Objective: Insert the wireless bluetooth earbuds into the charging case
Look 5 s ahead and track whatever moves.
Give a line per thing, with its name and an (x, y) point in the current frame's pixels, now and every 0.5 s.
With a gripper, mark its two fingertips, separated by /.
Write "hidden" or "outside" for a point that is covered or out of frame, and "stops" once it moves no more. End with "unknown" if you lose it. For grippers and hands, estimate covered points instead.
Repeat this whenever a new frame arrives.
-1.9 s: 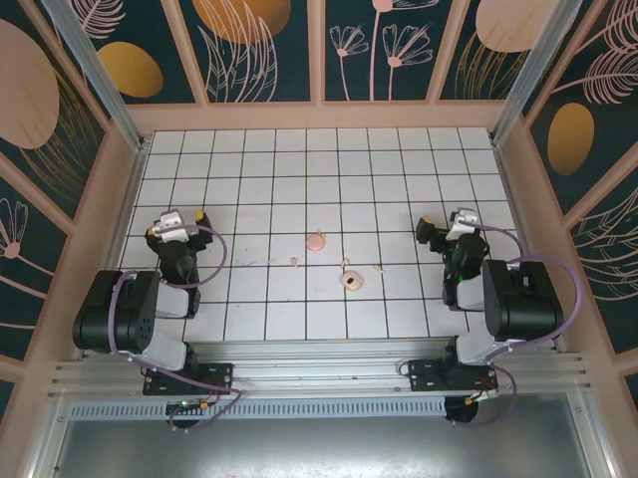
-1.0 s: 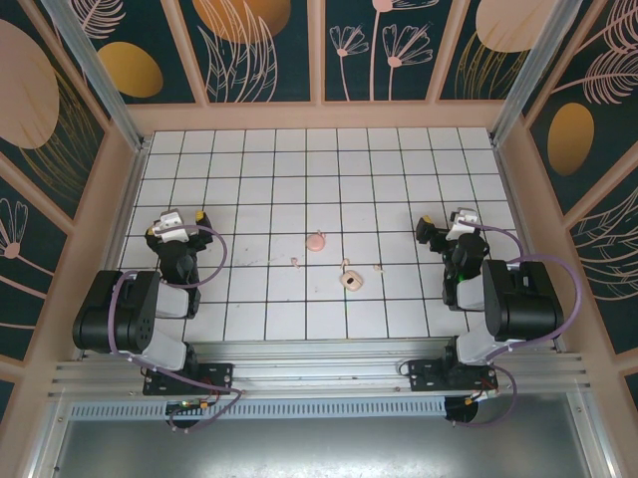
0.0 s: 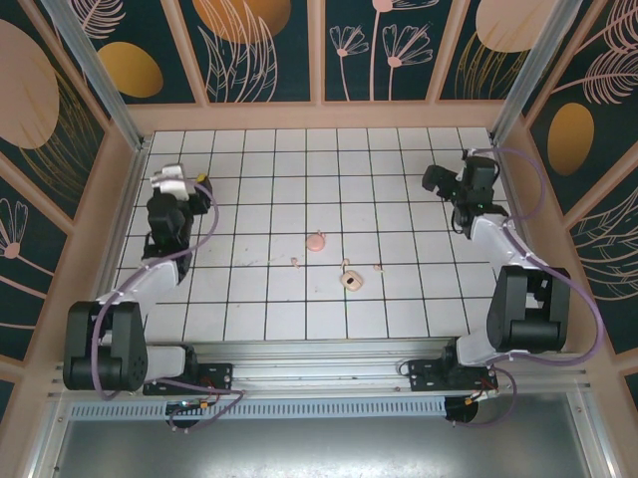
pale pink earbud charging case: (351, 281) (351, 281) (351, 281) (349, 280) (350, 281) (352, 278) (348, 232) (323, 212) (285, 216) stops
robot's left gripper: (174, 180)/(200, 177) (206, 187)/(229, 187) (208, 201)/(232, 202) (208, 206)/(232, 206) (208, 206)/(232, 207) (212, 207)/(235, 208) (249, 191)/(265, 196) (265, 185)/(275, 190) (278, 204)/(287, 207) (282, 209)/(288, 211) (282, 210)/(285, 211)
robot's right gripper: (433, 173)/(464, 185) (361, 233)/(385, 248) (344, 271)/(366, 287) (340, 271)/(361, 285) (341, 275)/(360, 288) (344, 279)/(360, 288) (337, 224)/(355, 227) (321, 213)/(335, 199) (287, 222)/(296, 203) (283, 215)/(293, 196) (282, 216)/(293, 195)

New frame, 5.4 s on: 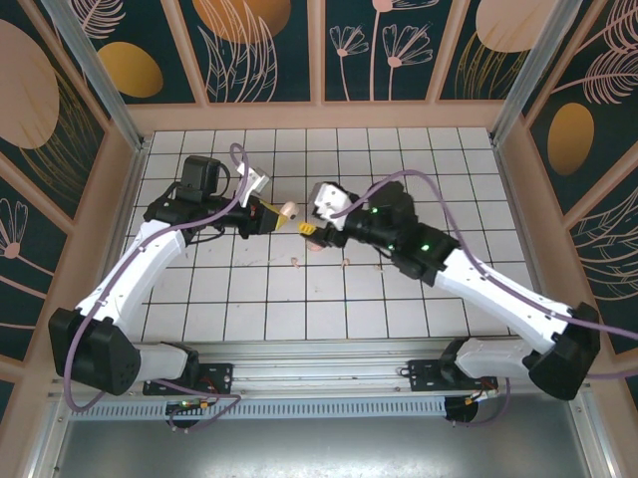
pale pink earbud charging case: (288, 210) (287, 218) (286, 226) (289, 232) (308, 225) (312, 218) (303, 217) (296, 217) stops
robot's left gripper: (281, 216)/(284, 218) (279, 229)/(280, 233) (282, 233)/(282, 237) (281, 234)/(282, 239) (282, 220)/(286, 237) (288, 210)/(291, 231) (289, 211)/(292, 231) (290, 215)/(291, 229) stops
robot's right gripper: (300, 222)/(312, 195) (303, 230)/(304, 207) (296, 234)/(292, 213) (291, 237)/(288, 227) (317, 227)/(318, 219) (318, 220)/(319, 212) (306, 222)/(306, 215) (300, 221)/(300, 214) stops

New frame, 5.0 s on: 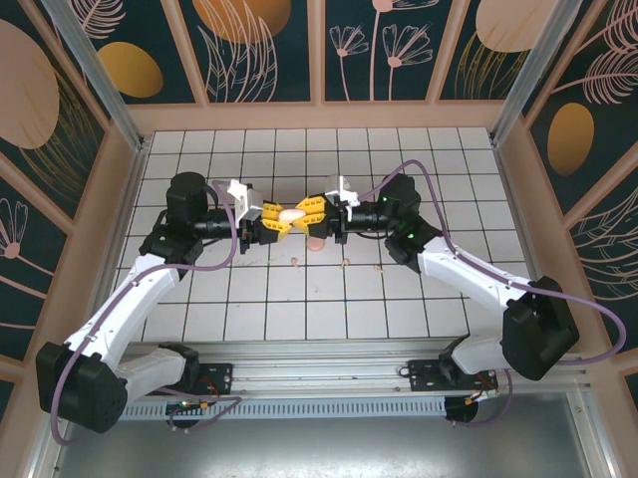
robot's left gripper: (290, 218)/(291, 225) (293, 218)/(294, 224) (294, 217)/(295, 223) (294, 216)/(295, 222) (294, 216)/(295, 223) (295, 222)/(297, 227) (294, 229)/(296, 234) stops
robot's right gripper: (296, 220)/(296, 212) (301, 214)/(305, 193) (300, 218)/(303, 196) (298, 215)/(302, 194) (306, 193)/(314, 174) (328, 176)/(339, 170) (365, 233)/(379, 232) (370, 257)/(383, 251) (370, 263)/(384, 256) (372, 265)/(386, 259) (383, 258)/(396, 253)

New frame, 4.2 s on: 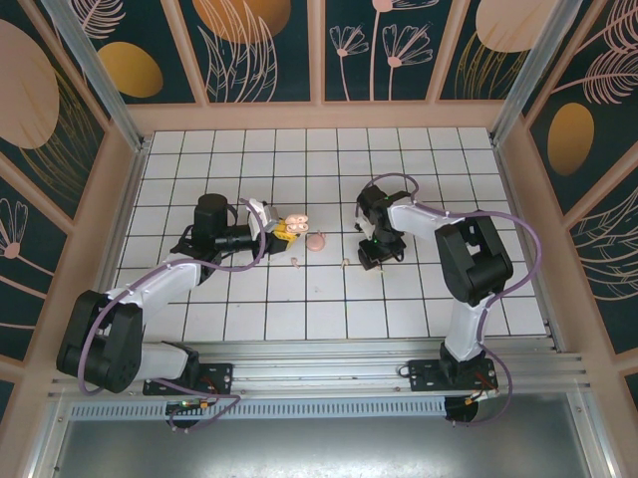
pale pink earbud charging case: (296, 224) (296, 224) (296, 224) (296, 224) (296, 224) (296, 224) (296, 224) (305, 218) (315, 209) (318, 200) (317, 198)
pale pink earbud: (378, 267) (379, 267) (381, 267) (383, 267) (383, 267) (383, 267) (383, 267) hidden hidden (328, 199) (325, 198)
robot's left gripper: (294, 231)/(295, 236) (294, 231)/(295, 236) (294, 230)/(295, 236) (294, 230)/(295, 235) (294, 230)/(295, 235) (294, 230)/(295, 235) (294, 231)/(295, 236) (301, 228)/(302, 233) (315, 216)/(317, 221) (318, 209)/(320, 214) (318, 206)/(320, 211)
robot's right gripper: (370, 266)/(385, 259) (374, 264)/(387, 258) (384, 250)/(396, 247) (383, 258)/(393, 258) (380, 265)/(389, 264) (380, 266)/(387, 265) (379, 265)/(385, 265) (374, 242)/(380, 243) (356, 183)/(361, 184) (330, 186)/(335, 185) (327, 187)/(331, 186)

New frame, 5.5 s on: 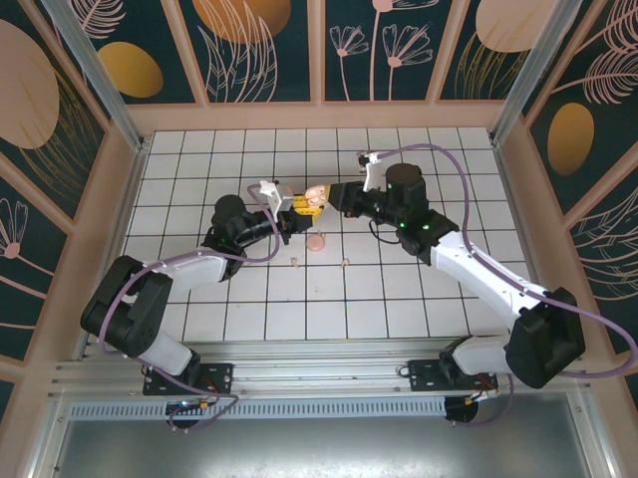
robot's right gripper: (327, 189)/(331, 188) (329, 192)/(333, 191) (327, 194)/(333, 193) (324, 196)/(337, 194) (335, 186)/(347, 185) (334, 186)/(339, 186) (333, 188)/(337, 188) (332, 189)/(335, 189) (328, 190)/(331, 191) (337, 183)/(343, 184) (332, 185)/(336, 186)

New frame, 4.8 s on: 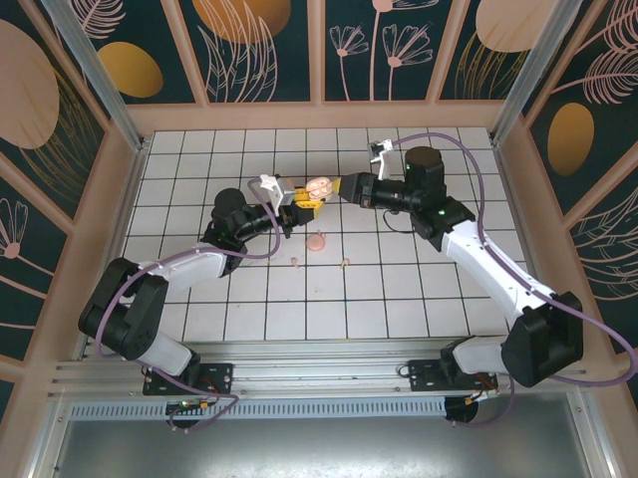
pale pink earbud charging case: (318, 187) (317, 186) (316, 186) (316, 187) (316, 191) (316, 194) (302, 212) (296, 217) stops
pale pink earbud: (323, 189) (323, 188) (322, 188) (322, 190) (323, 193) (323, 197) (309, 213) (302, 218) stops
robot's left gripper: (319, 196)/(321, 201) (319, 195)/(321, 200) (318, 193)/(320, 198) (317, 193)/(320, 198) (318, 195)/(320, 200) (316, 202)/(319, 207) (300, 220)/(303, 225) (294, 224)/(298, 229) stops
robot's right gripper: (333, 185)/(338, 186) (333, 184)/(336, 185) (330, 186)/(333, 186) (327, 189)/(329, 189) (323, 193)/(327, 193) (340, 189)/(346, 190) (352, 233)/(362, 237) (344, 260)/(356, 265) (343, 263)/(353, 268) (341, 259)/(349, 263) (341, 260)/(347, 263)

